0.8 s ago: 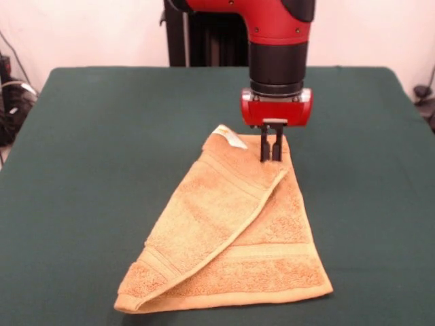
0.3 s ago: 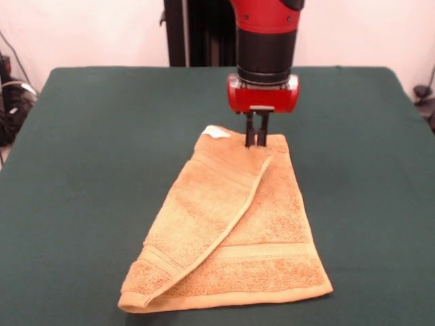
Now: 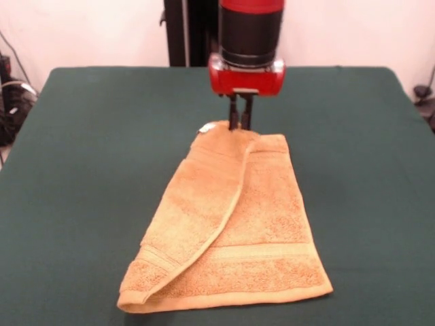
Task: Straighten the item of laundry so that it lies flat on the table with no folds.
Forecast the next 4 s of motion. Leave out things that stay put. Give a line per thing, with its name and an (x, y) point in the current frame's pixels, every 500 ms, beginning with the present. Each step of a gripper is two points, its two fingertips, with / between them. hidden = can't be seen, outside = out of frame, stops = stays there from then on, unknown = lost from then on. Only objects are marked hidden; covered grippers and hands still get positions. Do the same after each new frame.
orange towel: (228, 226) (226, 225) (220, 220) (215, 222) (212, 224) (199, 220) (184, 215) stops
gripper: (248, 134)/(248, 134) (198, 125)/(198, 125) (140, 151)/(140, 151) (142, 165)/(142, 165) (150, 156)/(150, 156) (147, 132)/(147, 132) (127, 111)/(127, 111) (127, 103)/(102, 97) (128, 99)/(104, 92)

